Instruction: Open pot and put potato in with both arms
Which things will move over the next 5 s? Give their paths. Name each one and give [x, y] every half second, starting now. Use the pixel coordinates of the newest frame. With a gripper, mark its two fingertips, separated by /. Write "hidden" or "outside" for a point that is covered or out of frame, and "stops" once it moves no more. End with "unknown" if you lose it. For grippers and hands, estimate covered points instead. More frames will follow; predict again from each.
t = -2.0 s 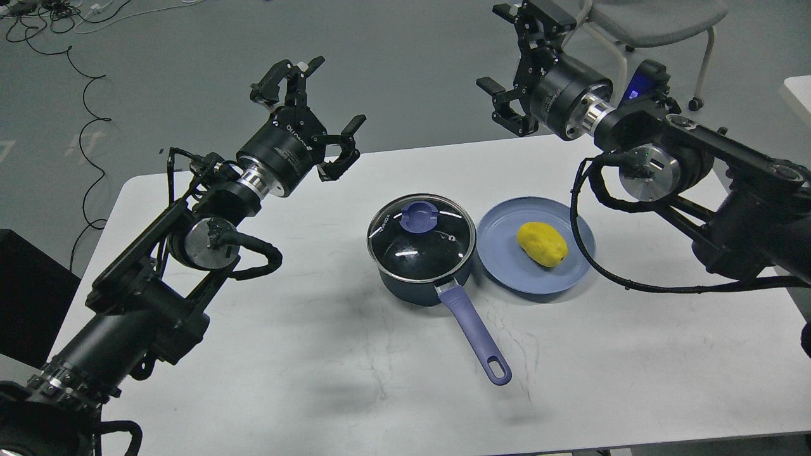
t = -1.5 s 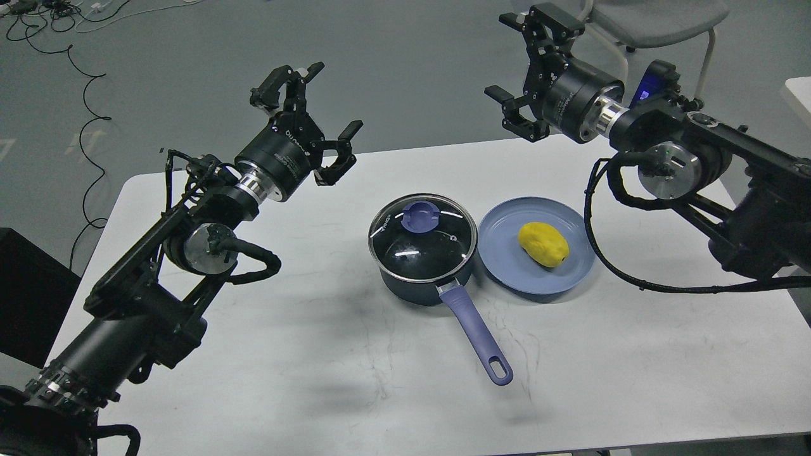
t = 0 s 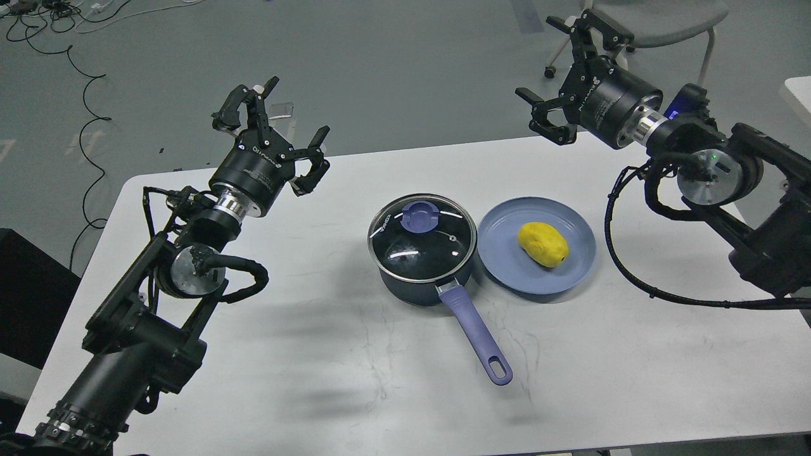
robot's left gripper: [273, 78]/[321, 122] [298, 51]/[294, 86] [447, 196]/[410, 160] [462, 227]/[429, 186] [456, 234]/[423, 195] [455, 244]/[424, 205] [452, 245]/[421, 207] [452, 236]/[420, 199] [450, 236]/[423, 205] stops
robot's right gripper: [546, 20]/[516, 86] [594, 26]/[558, 87] [629, 43]/[589, 101] [639, 40]/[598, 99] [640, 41]/[599, 99] [644, 43]/[603, 101] [643, 51]/[603, 109] [642, 52]/[602, 110] [643, 57]/[603, 114] stops

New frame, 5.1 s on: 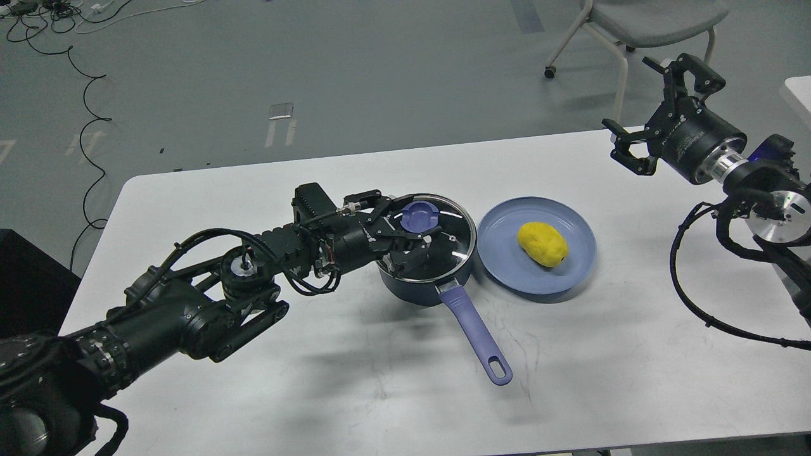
glass lid with blue knob: [422, 237] [420, 233] [398, 220] [341, 210] [299, 259] [290, 282] stops
robot's left gripper: [444, 235]/[421, 208] [444, 233]/[422, 206] [429, 210]/[406, 184] [349, 201]/[328, 179] [310, 251]/[287, 235] [303, 276]/[280, 258] [303, 279]/[269, 253] [267, 105]/[237, 118] outside/[247, 59] [233, 29]/[252, 85] [243, 45]/[260, 99]
robot's right gripper: [643, 59]/[604, 116] [643, 59]/[604, 116] [640, 58]/[601, 115] [635, 61]/[597, 118] [623, 73]/[588, 130] [624, 72]/[589, 129] [625, 72]/[590, 128] [581, 84]/[573, 139] [511, 188]/[546, 192] [517, 224]/[554, 221] [519, 245]/[539, 241]

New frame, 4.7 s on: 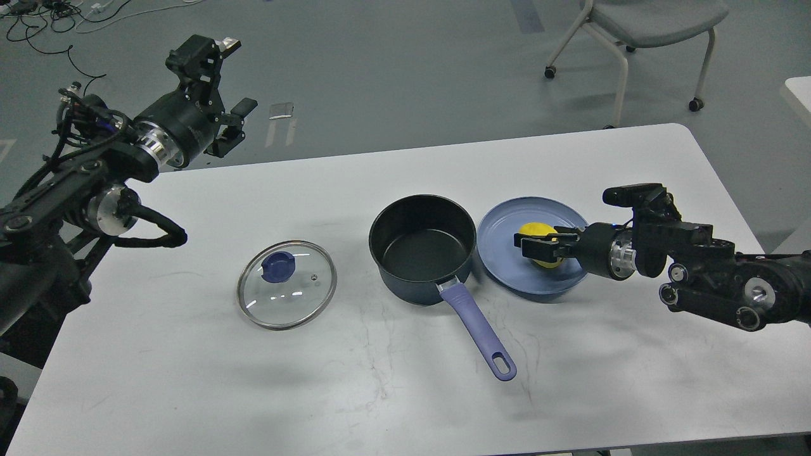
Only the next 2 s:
yellow potato: [541, 244] [533, 227] [450, 209] [418, 223] [427, 253]
robot's left gripper: [237, 41]/[255, 96] [244, 47]/[261, 101] [254, 44]/[271, 98] [254, 42]/[272, 96] [239, 34]/[276, 87]
robot's right gripper: [517, 242]/[542, 238] [520, 240]/[537, 236] [435, 186]/[453, 180] [402, 223]/[440, 208] [428, 28]/[433, 87]

